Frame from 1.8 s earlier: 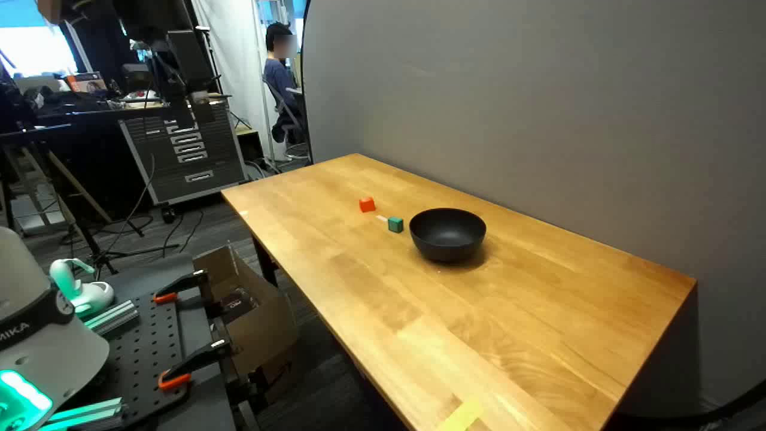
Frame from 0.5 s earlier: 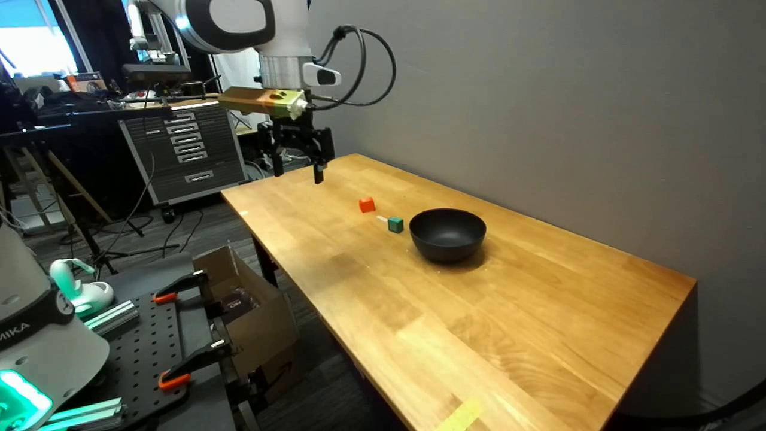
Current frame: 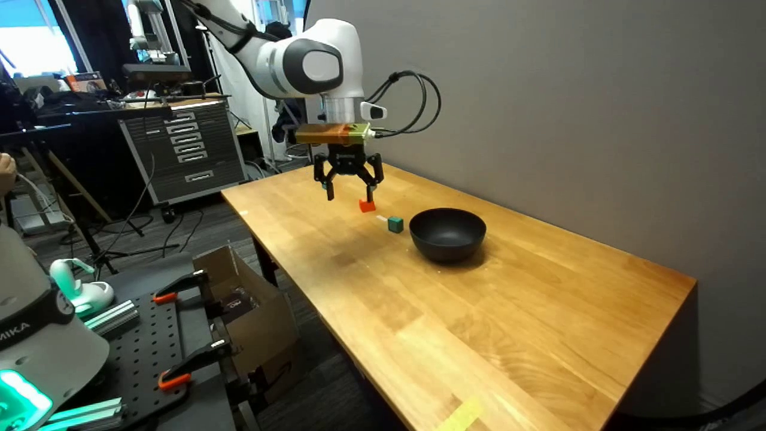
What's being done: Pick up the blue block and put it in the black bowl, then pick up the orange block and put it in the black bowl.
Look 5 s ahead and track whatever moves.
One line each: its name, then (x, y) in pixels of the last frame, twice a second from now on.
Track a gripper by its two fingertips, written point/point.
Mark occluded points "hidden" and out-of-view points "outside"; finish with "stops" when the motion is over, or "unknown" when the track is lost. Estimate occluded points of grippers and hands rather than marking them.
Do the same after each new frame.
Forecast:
teal-blue block: (395, 225) (395, 225) (395, 225) (399, 225) (400, 223) (411, 197) (435, 191) (455, 227) (459, 235) stops
gripper: (368, 201)/(331, 199) (406, 215)/(373, 215) (418, 219)/(389, 219) (417, 224)/(392, 223) (407, 227)/(393, 226) (411, 197)/(397, 196) (444, 187)/(429, 191) (447, 204)/(415, 210) (423, 201)/(390, 205) (401, 199)/(370, 200) (387, 195)/(357, 194)

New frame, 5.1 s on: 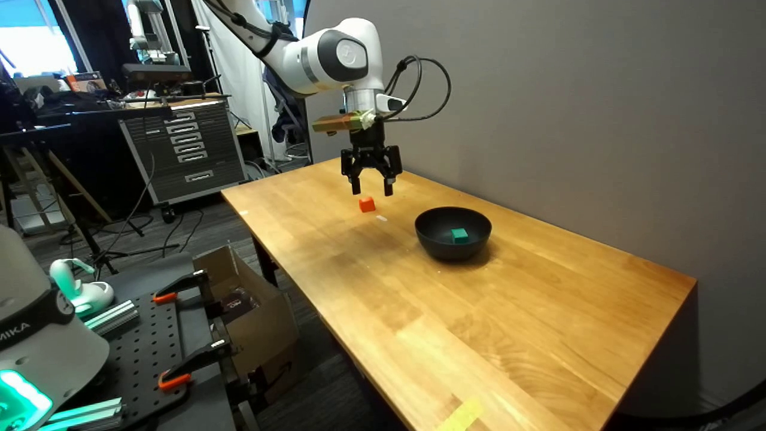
orange block: (366, 205) (366, 205) (366, 205) (366, 205) (366, 205) (366, 205) (369, 204) (398, 185) (409, 165) (400, 164) (393, 163)
gripper: (389, 195)/(358, 194) (386, 193)/(356, 192) (375, 191)/(345, 189) (373, 193)/(344, 192) (374, 199)/(346, 198) (377, 203)/(352, 204) (376, 207)/(363, 207) (409, 189)/(395, 192) (422, 169)/(406, 173) (417, 166)/(400, 170) (404, 167)/(388, 171)

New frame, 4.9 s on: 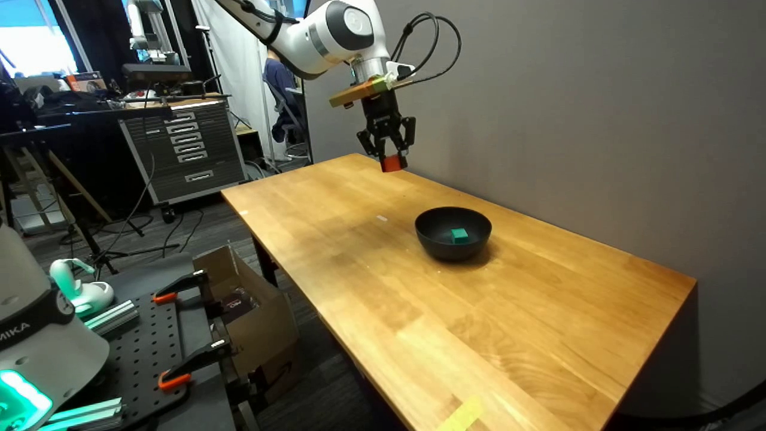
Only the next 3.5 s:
orange block: (391, 163) (400, 165) (405, 166) (408, 167) (441, 227) (442, 238) stops
gripper: (405, 167)/(388, 171) (411, 169)/(394, 173) (420, 172)/(403, 176) (422, 172)/(404, 176) (427, 167)/(397, 174) (421, 160)/(387, 167) (390, 146)/(355, 148) (342, 135)/(302, 130)

